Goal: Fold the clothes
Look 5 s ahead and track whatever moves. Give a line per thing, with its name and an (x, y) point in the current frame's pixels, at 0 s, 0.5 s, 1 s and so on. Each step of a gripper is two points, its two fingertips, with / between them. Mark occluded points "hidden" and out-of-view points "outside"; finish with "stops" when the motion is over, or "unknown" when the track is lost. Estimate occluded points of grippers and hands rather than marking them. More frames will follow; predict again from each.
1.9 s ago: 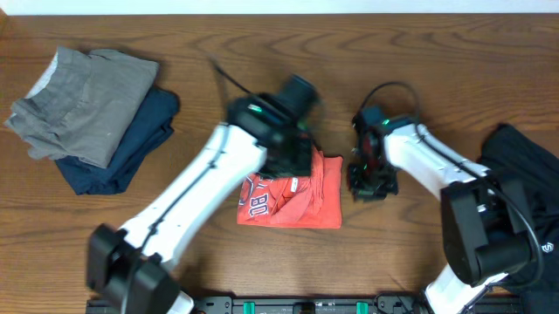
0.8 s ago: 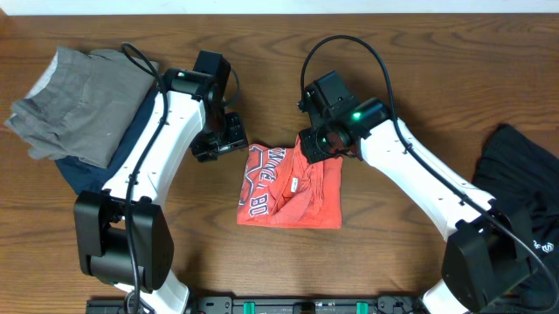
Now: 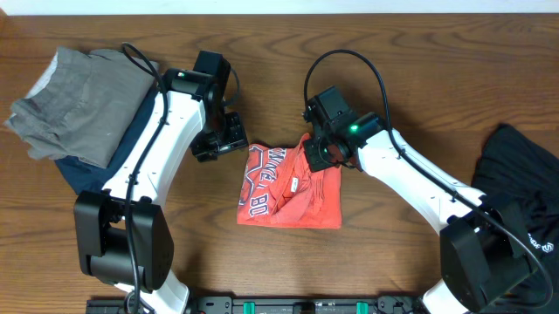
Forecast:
red printed t-shirt: (290, 187) (292, 187) (293, 187) (295, 188) (302, 193) (309, 198) (312, 201) (312, 201) (318, 200) (329, 200) (331, 198)
robot's left gripper: (218, 156)/(242, 149) (218, 157)/(242, 150) (220, 157)/(247, 150) (223, 154)/(250, 148) (222, 155)/(250, 149) (222, 157)/(249, 151) (240, 163)/(268, 160) (259, 176)/(286, 176) (262, 179)/(288, 179) (261, 180)/(288, 181) (265, 127)/(295, 127)
robot's right gripper: (318, 156)/(318, 156) (366, 160)/(376, 161) (346, 170)/(361, 170) (300, 195)/(323, 192) (334, 221)/(334, 221) (361, 224)/(381, 222) (349, 201)/(355, 201) (343, 205)/(357, 205) (367, 209)/(367, 209) (394, 208)/(416, 210) (368, 209)/(385, 209)

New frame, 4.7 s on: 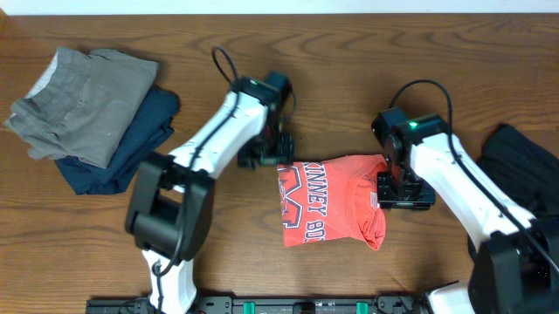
red printed t-shirt: (333, 200) (330, 198) (326, 195) (324, 194) (324, 194) (324, 194) (244, 134) (163, 74) (113, 68) (108, 76) (103, 76)
robot's left gripper: (257, 167)/(286, 167) (278, 139)/(307, 140) (281, 177)/(307, 179) (262, 214)/(285, 213) (265, 145)/(301, 148) (292, 168)/(320, 167) (313, 178)/(314, 178) (173, 42)/(174, 42) (75, 72)/(76, 70) (49, 103)/(67, 70) (91, 57)/(123, 32)
robot's right gripper: (390, 209)/(410, 210) (360, 220)/(376, 221) (361, 222)/(374, 223) (366, 163)/(377, 164) (373, 154)/(406, 155) (392, 159)/(428, 165) (392, 161)/(428, 167) (398, 165)/(434, 171) (398, 165)/(434, 171) (399, 164)/(438, 170) (388, 150)/(427, 157)

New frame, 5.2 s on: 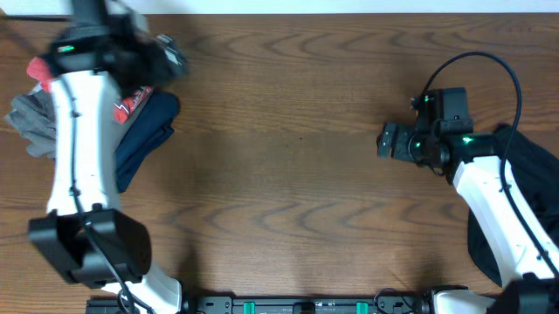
robot's left gripper: (153, 86)/(192, 71) (157, 142)/(204, 136) (134, 158)/(186, 149) (137, 193)/(187, 185) (137, 195)/(187, 187) (137, 195)/(187, 187) (137, 195)/(187, 187) (137, 195)/(187, 187) (137, 195)/(187, 187) (137, 195)/(187, 187) (131, 222)/(180, 211)
robot's right gripper: (379, 138)/(419, 147) (419, 156)/(459, 174) (444, 165)/(494, 181) (440, 196)/(488, 215) (440, 198)/(488, 217) (437, 182)/(491, 188) (405, 173)/(457, 163) (388, 183)/(435, 170) stops

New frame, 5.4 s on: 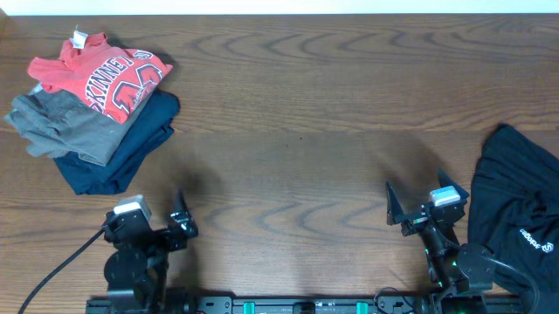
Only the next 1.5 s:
robot's left gripper: (135, 201)/(180, 189) (141, 178)/(184, 169) (150, 179)/(192, 173) (150, 180)/(193, 173)

